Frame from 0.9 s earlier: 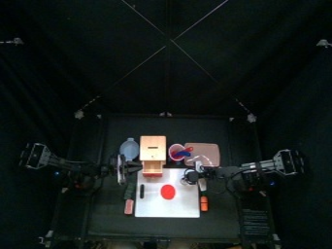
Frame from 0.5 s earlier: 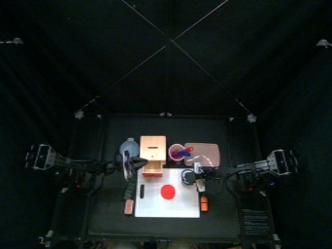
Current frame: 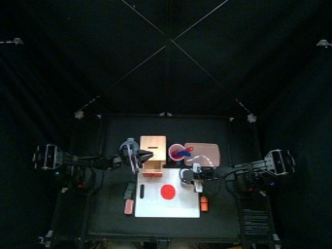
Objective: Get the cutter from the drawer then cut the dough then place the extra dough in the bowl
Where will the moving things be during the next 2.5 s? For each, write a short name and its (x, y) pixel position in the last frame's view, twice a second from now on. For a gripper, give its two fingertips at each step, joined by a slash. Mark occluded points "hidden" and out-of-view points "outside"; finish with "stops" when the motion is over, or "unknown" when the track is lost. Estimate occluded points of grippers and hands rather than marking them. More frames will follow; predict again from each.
wooden drawer with red front: (153, 168) (153, 168) (153, 168) (153, 168) (153, 164) (153, 160)
left gripper: (154, 155)/(154, 153) (158, 149)/(158, 147) (147, 145)/(149, 142) (149, 145)/(153, 143) stops
right gripper: (187, 180)/(187, 178) (180, 182)/(179, 180) (173, 186)/(173, 184) (160, 186)/(160, 183) (157, 179)/(157, 176) (154, 172)/(154, 170)

